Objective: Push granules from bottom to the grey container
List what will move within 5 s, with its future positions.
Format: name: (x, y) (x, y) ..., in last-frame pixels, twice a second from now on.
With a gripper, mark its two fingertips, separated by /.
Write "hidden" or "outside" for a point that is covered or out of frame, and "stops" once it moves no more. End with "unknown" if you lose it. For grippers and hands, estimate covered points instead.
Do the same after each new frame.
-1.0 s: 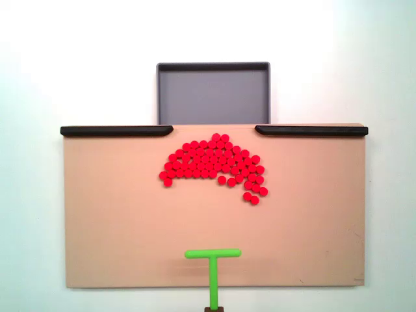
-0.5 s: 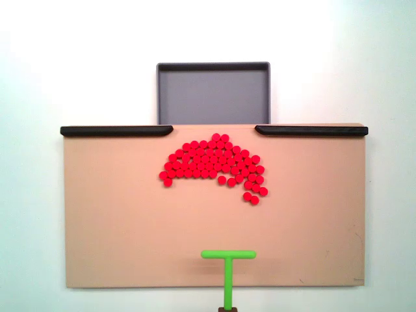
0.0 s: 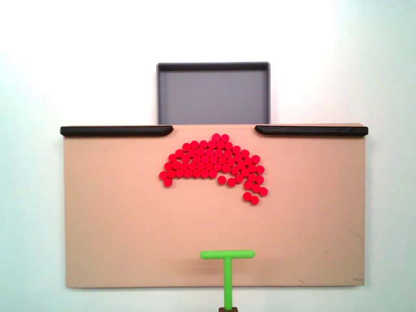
green T-shaped pusher with brown handle: (228, 290) (228, 290) (228, 290) (228, 290) (253, 288) (264, 274) (256, 259) (253, 252) (252, 247) (254, 230) (254, 218)
black robot gripper: outside outside outside outside outside (250, 299)/(280, 301) (243, 281)/(271, 282) (240, 273)/(268, 274) (241, 267)/(269, 268) (243, 250)/(270, 250) (243, 238)/(270, 237)

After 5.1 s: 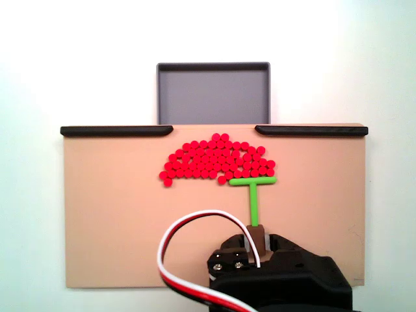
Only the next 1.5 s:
green T-shaped pusher with brown handle: (254, 215) (258, 229) (198, 265) (209, 263)
black robot gripper: (243, 235)/(270, 235) (248, 253)/(277, 253) (181, 291)/(213, 292) (191, 288)/(223, 291)

